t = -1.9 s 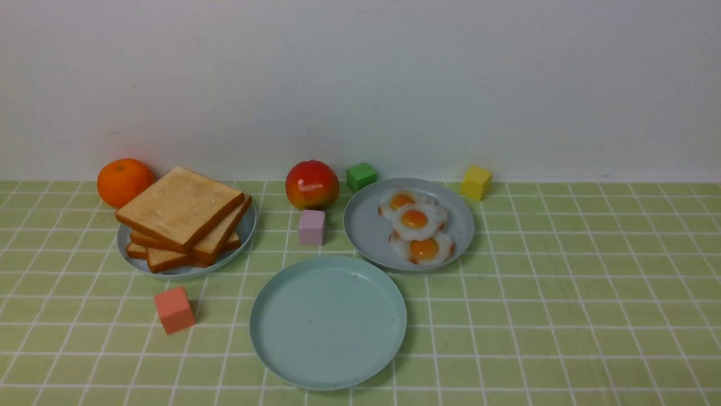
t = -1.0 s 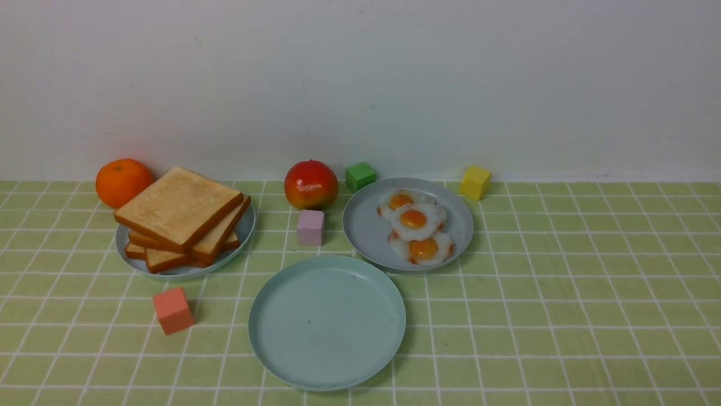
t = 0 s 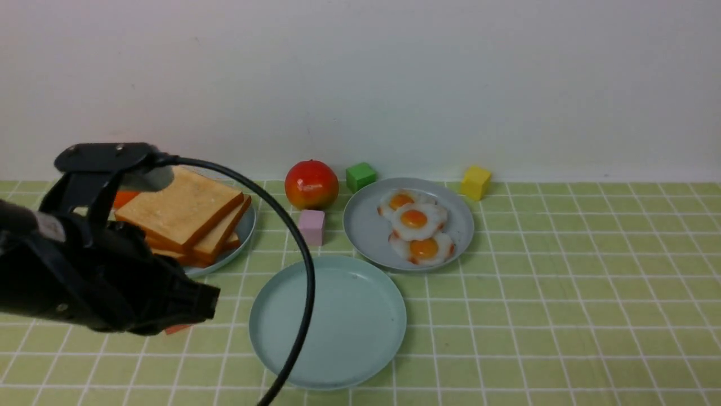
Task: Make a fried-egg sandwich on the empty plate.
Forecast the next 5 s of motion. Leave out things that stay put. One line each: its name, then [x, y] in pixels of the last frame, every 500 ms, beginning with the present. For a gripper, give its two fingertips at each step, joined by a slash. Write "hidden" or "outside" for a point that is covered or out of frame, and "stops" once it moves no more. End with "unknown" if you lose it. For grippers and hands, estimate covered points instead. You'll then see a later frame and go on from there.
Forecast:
toast slice: [180, 208] [180, 208] [180, 208] [180, 208] [201, 215] [234, 225] [281, 261] [329, 312] [329, 320] stops
robot's left gripper: [200, 309]/[200, 309] [170, 224]/[170, 224] [169, 215]/[189, 221] [186, 211]/[210, 227] [190, 225]/[204, 236] [190, 201]/[197, 205] [344, 311]/[349, 317] [333, 317]/[350, 341] [290, 202]/[310, 212] [142, 290]/[142, 290] [154, 281]/[154, 281]
robot's right gripper: outside outside outside outside outside outside outside outside [586, 271]/[617, 266] [473, 224]/[498, 234] [429, 206]/[452, 218]

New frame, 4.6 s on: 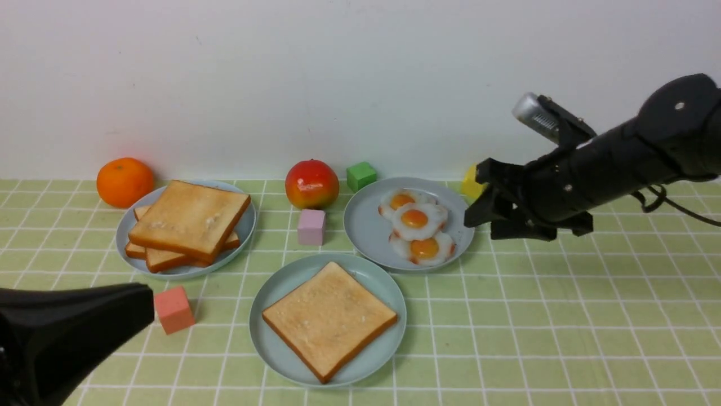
fried egg: [418, 220] [418, 220] [418, 220] [418, 220] [402, 207] [386, 194] [324, 289] [314, 317] stops
robot's left gripper: [148, 300]/[148, 300] [154, 282]/[154, 282] [154, 282]/[154, 282] [156, 283]/[156, 283] [156, 283]/[156, 284] [138, 336]/[139, 337] [133, 333]/[135, 335] [131, 336]/[134, 338] [149, 343]/[154, 346] [246, 311]/[246, 311] [207, 216]/[215, 218]
robot's right gripper: [461, 218]/[485, 229] [426, 207]/[449, 219] [433, 209]/[455, 222] [425, 203]/[445, 218] [430, 208]/[437, 213] [409, 149]/[413, 152] [321, 262]/[326, 263] [325, 278]/[334, 282] [416, 252]/[429, 254] [623, 239]/[625, 239] [709, 295]/[712, 294]

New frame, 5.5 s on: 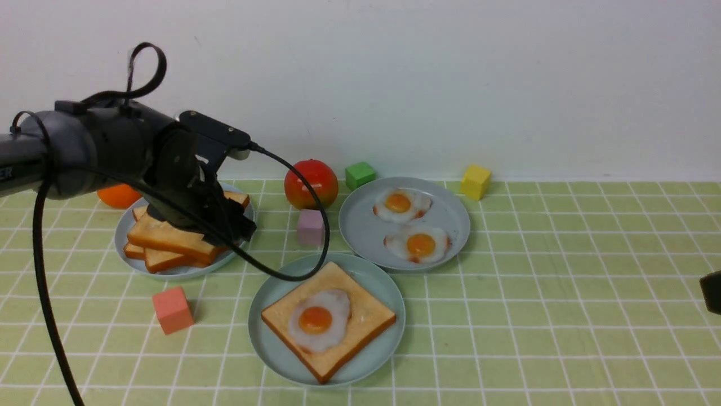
toast slice: [189, 221] [188, 220] [187, 219] [191, 205] [251, 228] [330, 294] [330, 308] stops
robot's left gripper: [194, 219]/[227, 235] [192, 230]/[224, 247] [197, 238]/[217, 250] [188, 202]/[200, 208] [286, 272]/[297, 282] [326, 324]/[333, 335] [333, 332]/[342, 344] [329, 322]/[350, 347] [320, 233]/[320, 233] outside outside
robot's right gripper: [709, 294]/[713, 293] [707, 294]/[713, 292] [703, 300]/[710, 297] [708, 302]/[716, 298] outside outside outside outside outside outside outside

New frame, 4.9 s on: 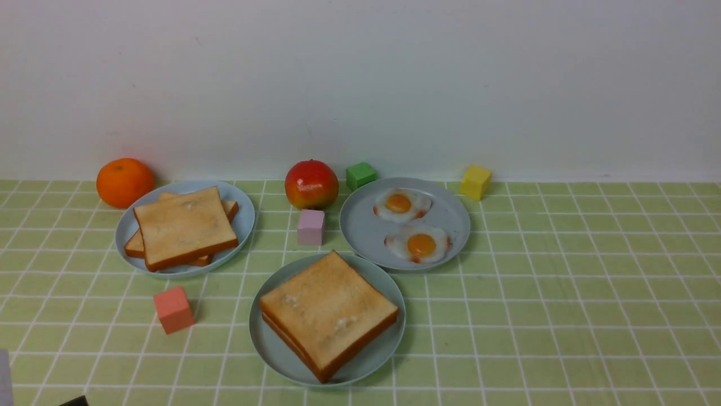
robot's left gripper: outside outside outside outside outside [184, 390]/[184, 390] [5, 401]/[5, 401] outside outside outside outside

